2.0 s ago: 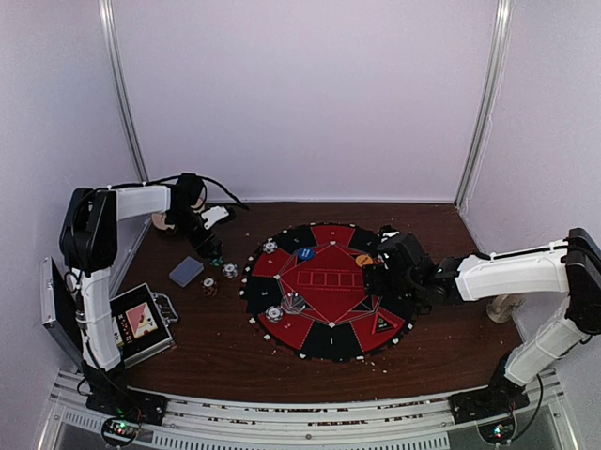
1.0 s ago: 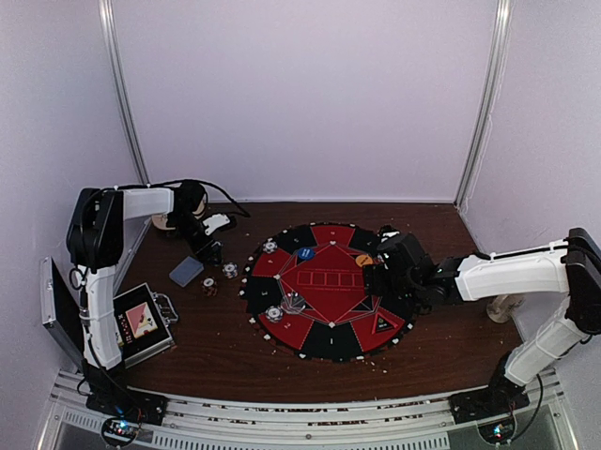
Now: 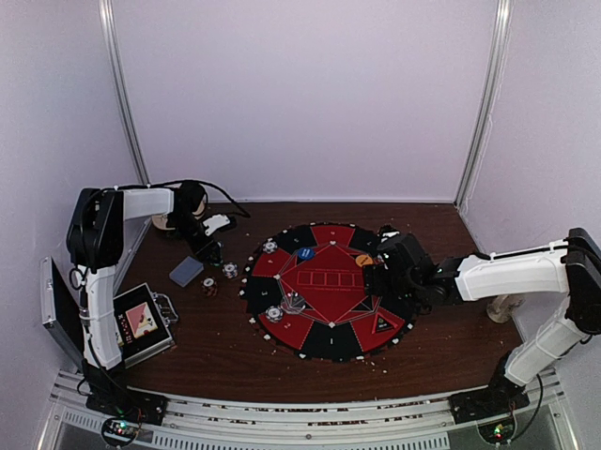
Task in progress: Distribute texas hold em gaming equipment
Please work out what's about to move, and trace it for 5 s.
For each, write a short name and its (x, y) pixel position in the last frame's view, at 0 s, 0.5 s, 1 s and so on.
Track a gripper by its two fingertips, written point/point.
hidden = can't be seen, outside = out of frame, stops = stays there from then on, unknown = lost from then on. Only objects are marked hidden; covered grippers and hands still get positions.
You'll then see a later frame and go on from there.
green poker chips: (214, 250) (214, 250) (214, 250) (214, 250) (214, 250) (214, 249) (214, 248) (213, 242) (227, 243) (253, 251) (259, 254)
robot's left gripper: (212, 251)/(219, 261) (211, 252)/(219, 264) (210, 246)/(220, 262) (211, 245)/(220, 260) (212, 242)/(221, 255) (213, 243)/(220, 254) (214, 244)/(219, 252) (213, 238)/(218, 246) (226, 241)/(231, 249) (256, 245)/(260, 255) (260, 251)/(265, 261)

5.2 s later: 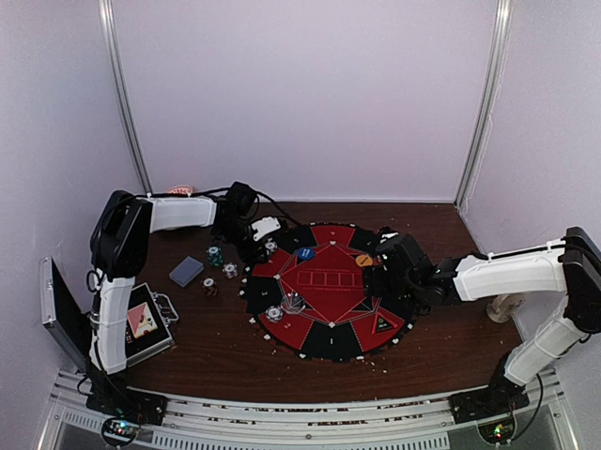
robot's left gripper: (261, 251)/(266, 261) (261, 251)/(266, 261) (260, 247)/(267, 261) (253, 240)/(263, 261) (215, 218)/(232, 239) (212, 241)/(227, 258) (211, 240)/(225, 256) (209, 242)/(221, 255) (212, 245)/(220, 254) stops

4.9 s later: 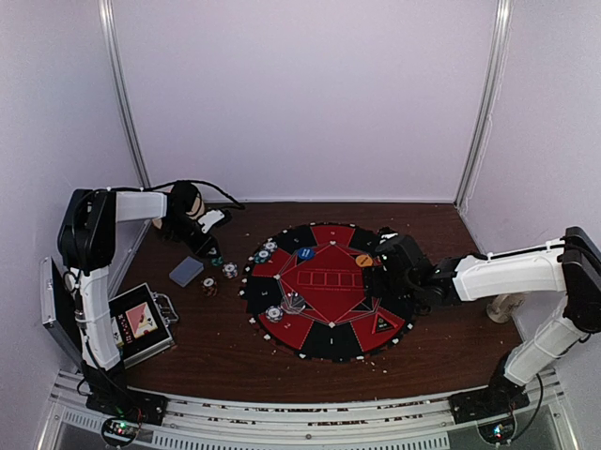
green poker chips: (213, 252) (215, 247) (232, 249) (245, 248) (302, 263) (325, 282) (327, 287) (327, 287) hidden hidden hidden
robot's left gripper: (212, 249)/(219, 256) (214, 240)/(221, 248) (234, 246)/(240, 254) (242, 244)/(247, 253) (306, 259)/(311, 269) (327, 281)/(333, 290) (325, 273)/(338, 297) (268, 205)/(287, 227) (210, 233)/(231, 253) (196, 224)/(220, 244) (195, 222)/(220, 241)
robot's right gripper: (363, 277)/(395, 271) (363, 276)/(395, 270) (367, 266)/(400, 261) (368, 265)/(401, 261) (384, 255)/(420, 255) (393, 247)/(429, 250) (392, 249)/(428, 251) (351, 256)/(387, 253) (314, 282)/(347, 276) (306, 286)/(338, 279) (313, 290)/(342, 285)

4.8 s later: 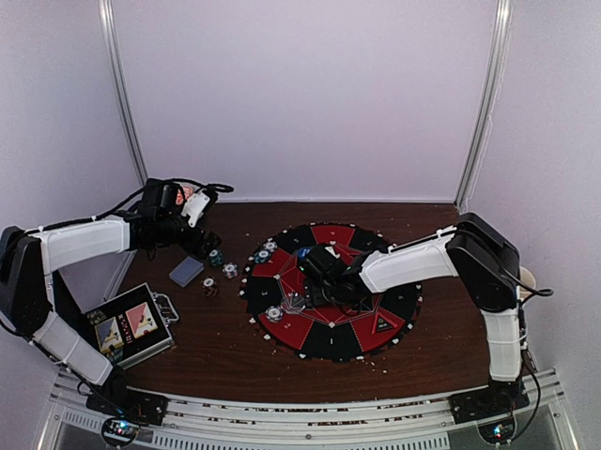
robot's left gripper: (195, 222)/(220, 242) (195, 221)/(220, 241) (193, 220)/(218, 239) (192, 220)/(218, 239) (192, 220)/(218, 239) (192, 219)/(218, 238) (193, 219)/(218, 238) (193, 219)/(218, 238) (193, 219)/(218, 238) (193, 219)/(218, 238) (184, 214)/(209, 231)
robot's right gripper: (313, 290)/(343, 284) (314, 289)/(339, 285) (319, 287)/(337, 285) (322, 286)/(336, 284) (330, 275)/(344, 274) (368, 267)/(382, 267) (395, 262)/(408, 263) (397, 254)/(410, 256) (394, 249)/(407, 251) (393, 251)/(411, 253) (396, 224)/(423, 230)

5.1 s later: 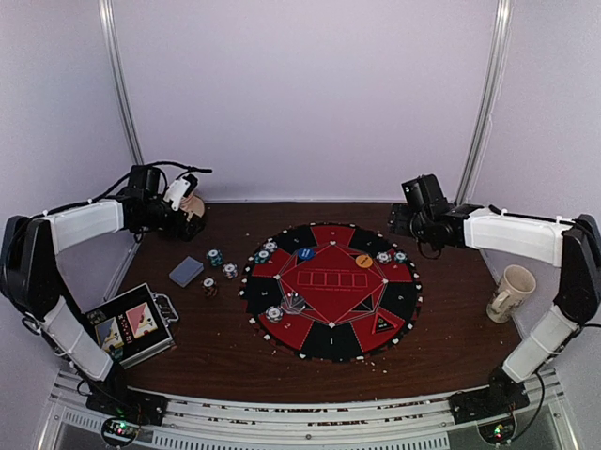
robot's left gripper: (180, 212)/(204, 227) (195, 234)/(214, 249) (205, 238)/(222, 253) (206, 250)/(219, 264) (208, 247)/(219, 260) (208, 251)/(219, 262) (210, 252)/(217, 261) stops
robot's right gripper: (392, 218)/(423, 224) (369, 268)/(401, 265) (364, 270)/(397, 266) stops

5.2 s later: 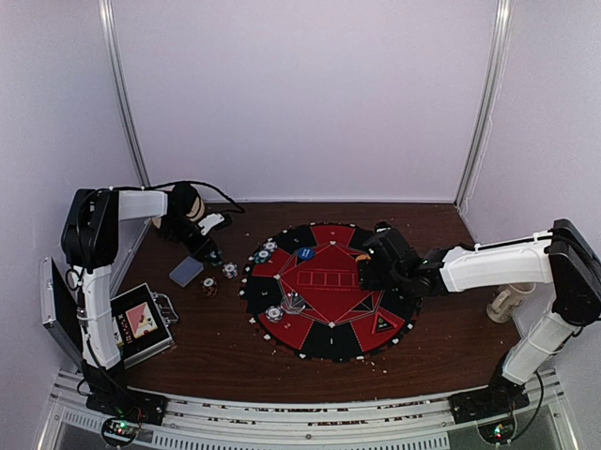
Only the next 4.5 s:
green poker chips: (214, 255) (210, 253) (212, 249) (254, 265) (277, 294) (287, 309) (291, 316) (292, 320) stops
robot's left gripper: (214, 254)/(219, 260) (210, 251)/(216, 258) (214, 246)/(219, 254) (257, 260)/(259, 271) (279, 291)/(280, 304) (287, 306)/(287, 320) (292, 310)/(292, 324) (292, 317)/(292, 330) (293, 319)/(293, 333) (293, 316)/(292, 335)
robot's right gripper: (362, 270)/(395, 265) (362, 270)/(395, 265) (361, 269)/(395, 265) (381, 260)/(417, 259) (388, 253)/(424, 255) stops

